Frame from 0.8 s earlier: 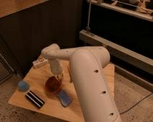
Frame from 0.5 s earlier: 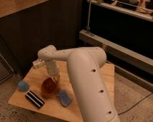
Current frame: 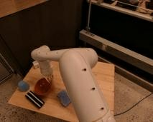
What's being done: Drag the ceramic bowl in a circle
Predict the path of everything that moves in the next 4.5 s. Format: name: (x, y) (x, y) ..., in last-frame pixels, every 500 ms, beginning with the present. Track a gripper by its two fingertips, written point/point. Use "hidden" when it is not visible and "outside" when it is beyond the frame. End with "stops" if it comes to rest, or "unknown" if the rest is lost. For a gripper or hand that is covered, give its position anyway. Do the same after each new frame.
brown ceramic bowl: (43, 86) (38, 86) (39, 82) (41, 77) (43, 73) (52, 72) (61, 70) (59, 76) (56, 81) (54, 84)
robot's right gripper: (49, 82)/(50, 82) (44, 82)/(45, 82) (40, 79)/(41, 79) (43, 73)/(44, 73) (50, 69)/(51, 68) (58, 66)/(58, 66) (67, 68)/(68, 68) (67, 74)/(67, 74) (62, 78)/(63, 78) (59, 81)/(60, 81)

